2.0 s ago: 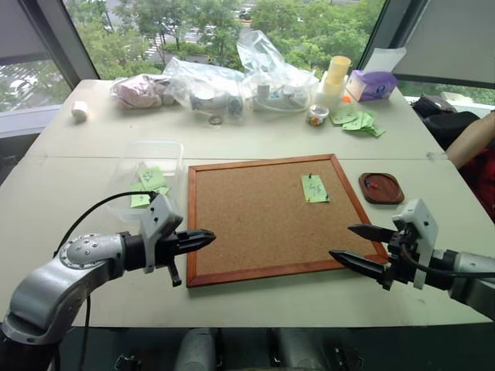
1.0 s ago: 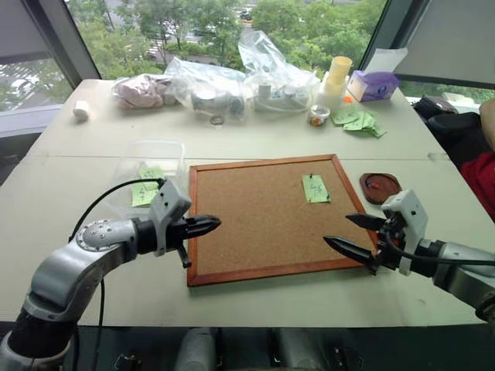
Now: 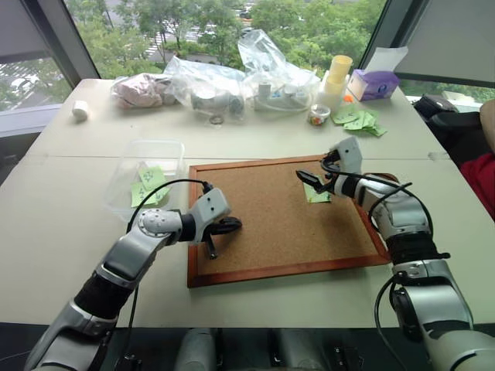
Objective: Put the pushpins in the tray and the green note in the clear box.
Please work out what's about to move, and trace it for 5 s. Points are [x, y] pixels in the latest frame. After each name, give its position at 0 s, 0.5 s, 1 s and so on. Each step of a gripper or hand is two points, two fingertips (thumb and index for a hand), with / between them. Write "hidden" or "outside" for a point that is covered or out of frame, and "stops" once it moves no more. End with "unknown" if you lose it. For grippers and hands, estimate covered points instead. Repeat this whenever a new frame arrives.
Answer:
dark pushpin: hidden [309, 173] [311, 165] [342, 169] [385, 186] [383, 183] [382, 184] hidden [388, 182] hidden hidden
dark blue pushpin: [329, 198] [328, 198] [329, 198] [329, 196] [326, 196] [323, 196] [321, 196] [321, 196] [324, 194] [331, 187] [339, 180]
right gripper: [296, 172]/[321, 161] [304, 171]/[312, 168] [308, 164]/[312, 163] [340, 169]/[343, 167] [383, 186]/[385, 184] [375, 182]/[387, 178] [346, 189]/[372, 181] [314, 199]/[337, 189] [316, 192]/[331, 185] [327, 186]/[335, 182] [337, 180]/[340, 178]
human hand: outside outside outside [484, 171]/[491, 179] [476, 167]/[488, 171] [474, 161]/[487, 163] outside [475, 142]/[487, 143] [474, 141]/[486, 143] outside outside

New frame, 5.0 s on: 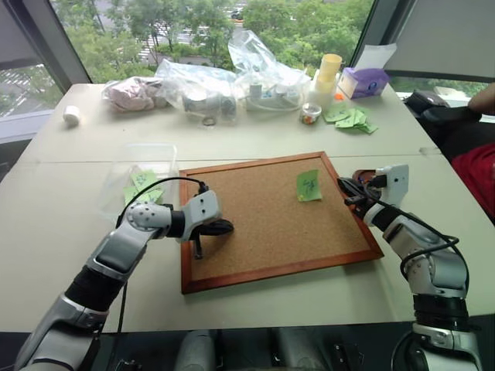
green paper note: [309, 186] [308, 186] [307, 186] [307, 187] [306, 187] [306, 187] [306, 188] [309, 181] [314, 163] [313, 158] [309, 156]
dark blue pushpin: [339, 180] [368, 179] [373, 179] [371, 180] [370, 180] [369, 180] [368, 181] [368, 181] hidden hidden hidden
yellow pushpin: [300, 198] [299, 198] [299, 198] [299, 198] [299, 198] [299, 199] [299, 199] [301, 193] [307, 178] [305, 174] [301, 172]
left gripper: [233, 226]/[233, 229] [232, 226]/[232, 229] [232, 226]/[232, 229] [231, 227]/[231, 230] [230, 227]/[230, 230] [230, 228]/[230, 231] [230, 228]/[230, 231] [231, 228]/[231, 231] [231, 229]/[231, 232] [256, 204]/[258, 210] [296, 169]/[299, 173]
right gripper: [337, 180]/[340, 178] [366, 179]/[369, 177] [354, 183]/[363, 178] [324, 192]/[341, 183] [295, 201]/[319, 187] [293, 204]/[310, 195] [295, 201]/[303, 196] [299, 193]/[302, 191] [305, 178]/[308, 175] [304, 174]/[306, 171] [299, 172]/[302, 170]

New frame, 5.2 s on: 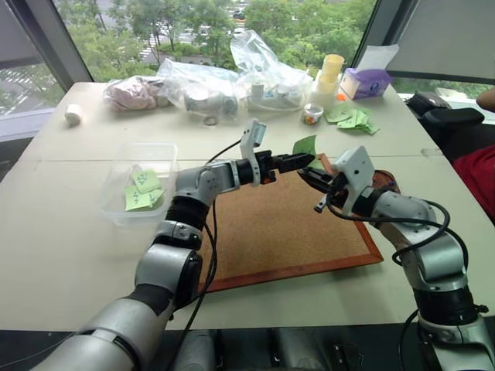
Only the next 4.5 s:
green paper note: [307, 155] [302, 156] [292, 162] [280, 179] [271, 195] [270, 198] [260, 183] [191, 164] [145, 172] [144, 189]
yellow pushpin: [299, 172] [298, 171] [300, 165] [333, 172] [367, 180] [368, 182] [370, 181] hidden hidden hidden
left gripper: [312, 155]/[315, 158] [307, 154]/[308, 156] [297, 156]/[298, 159] [289, 174]/[288, 176] [282, 191]/[281, 194] [281, 193]/[281, 196] [271, 177]/[270, 179] [194, 158]/[195, 160] [131, 162]/[147, 165] [115, 165]/[145, 170]
right gripper: [298, 172]/[300, 169] [297, 171]/[299, 168] [298, 165]/[301, 163] [331, 171]/[334, 169] [364, 179]/[369, 176] [362, 177]/[379, 171] [366, 161]/[392, 154] [305, 176]/[325, 153] [264, 194]/[279, 162] [267, 195]/[282, 163]

